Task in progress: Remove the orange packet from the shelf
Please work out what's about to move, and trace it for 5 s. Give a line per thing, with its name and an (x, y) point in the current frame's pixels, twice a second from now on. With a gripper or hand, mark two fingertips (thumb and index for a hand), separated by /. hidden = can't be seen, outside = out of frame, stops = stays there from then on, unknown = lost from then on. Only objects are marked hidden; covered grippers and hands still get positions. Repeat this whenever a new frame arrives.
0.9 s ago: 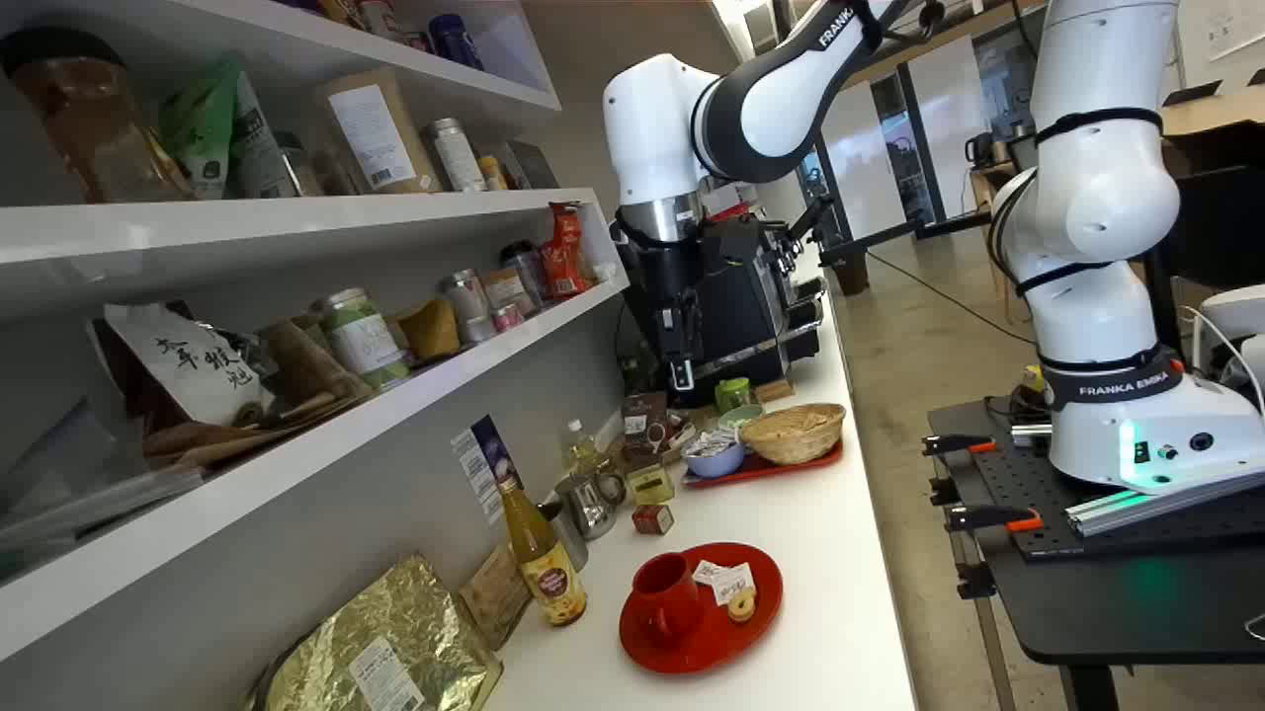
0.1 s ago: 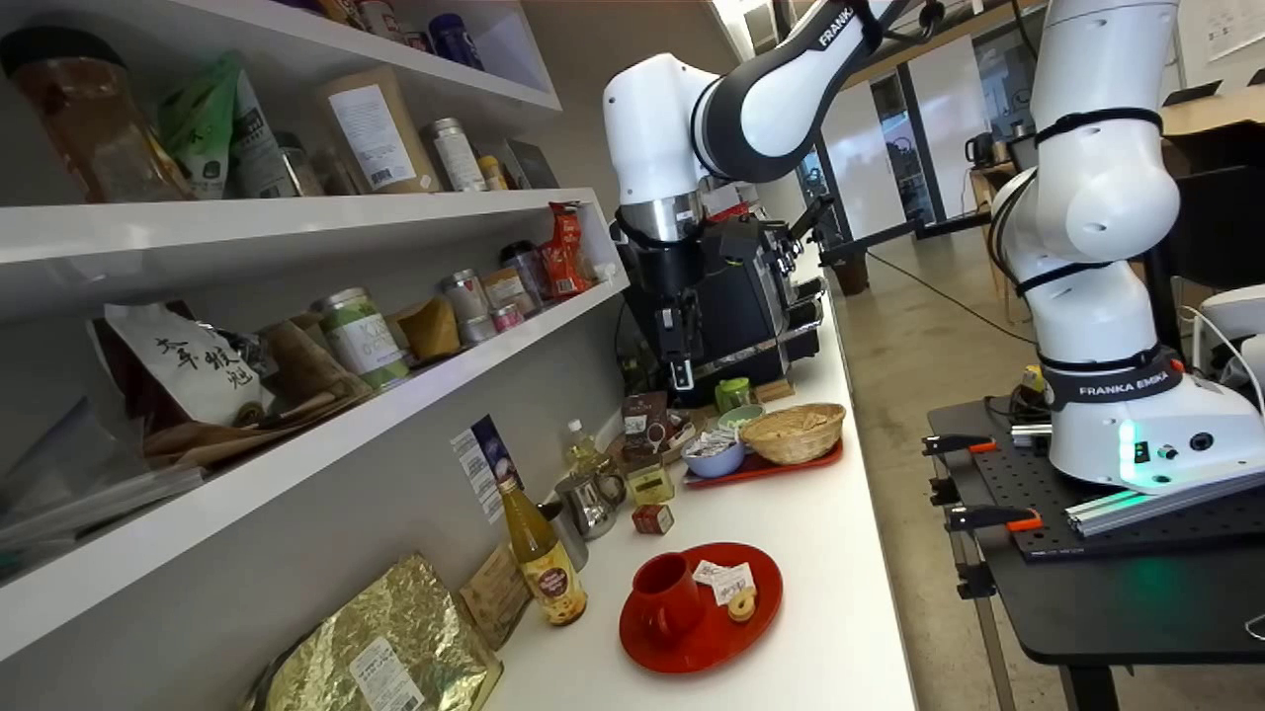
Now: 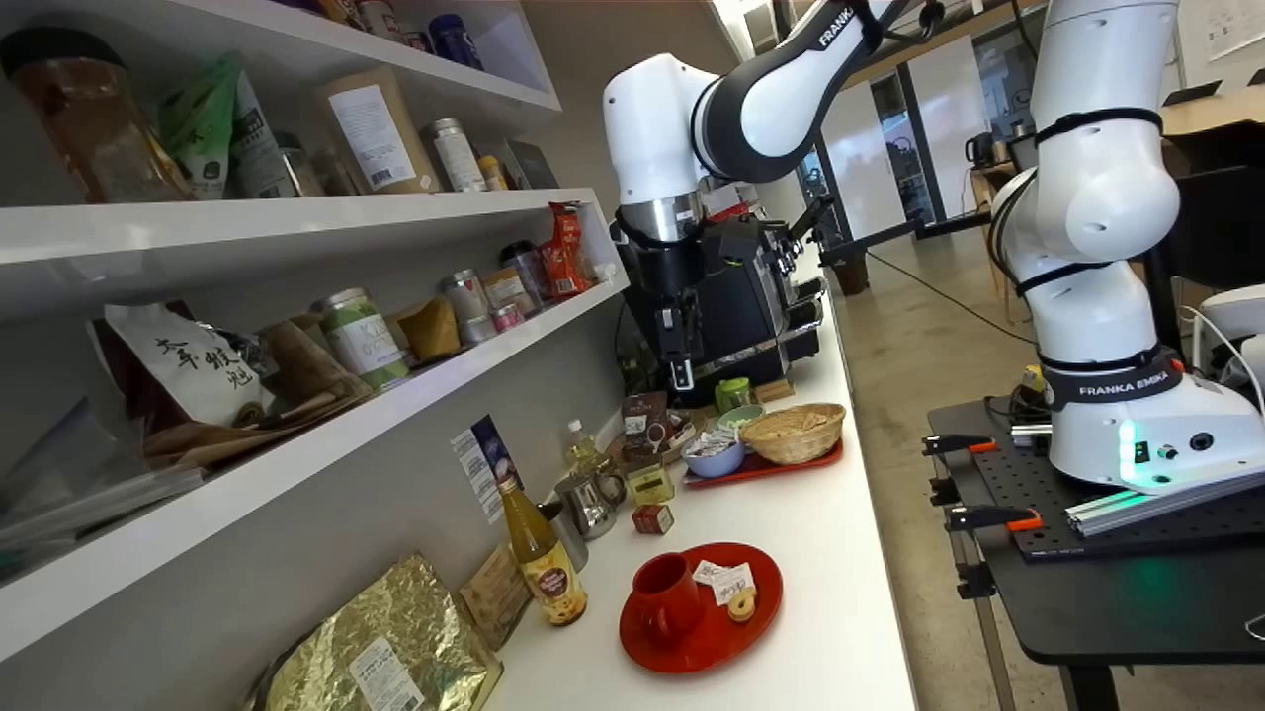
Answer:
human hand: outside outside outside outside outside (1235, 77)/(1221, 99) (1198, 97)/(1183, 114) (1198, 110)/(1181, 128) (1206, 110)/(1188, 128) (1213, 108)/(1195, 125) outside
gripper: (692, 359)/(682, 388) (692, 359)/(682, 388) (693, 356)/(681, 385) (697, 325)/(671, 352) (681, 263)/(655, 291) (646, 243)/(621, 267) (626, 222)/(601, 245) (605, 225)/(579, 246) (577, 246)/(551, 266) (567, 256)/(552, 267) (559, 265)/(558, 266)

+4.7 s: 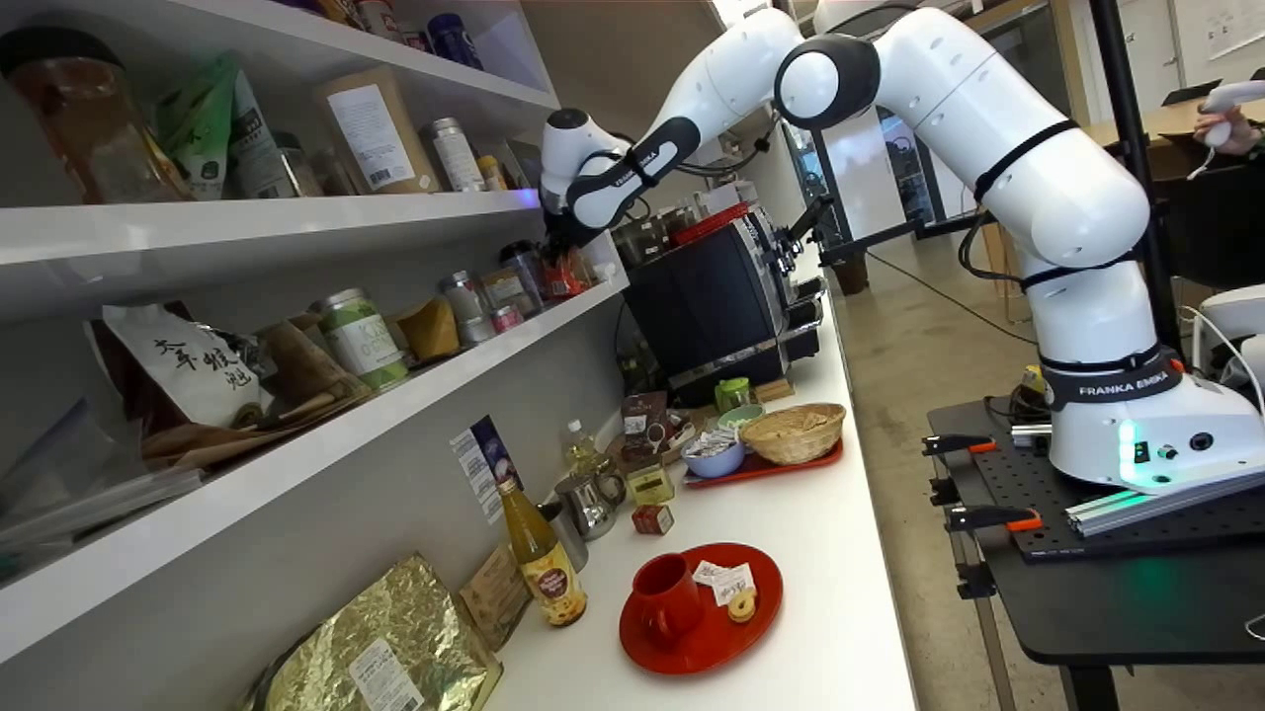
orange packet: (563, 257) (578, 276) (593, 296) (605, 323) (576, 457) (547, 591) (503, 692) (440, 701) (425, 705) hidden hidden
gripper: (563, 260)/(555, 267) (560, 265)/(560, 265) (567, 261)/(566, 262) (604, 319)/(603, 320) (594, 453)/(593, 453) (578, 635)/(578, 636) outside outside outside outside outside

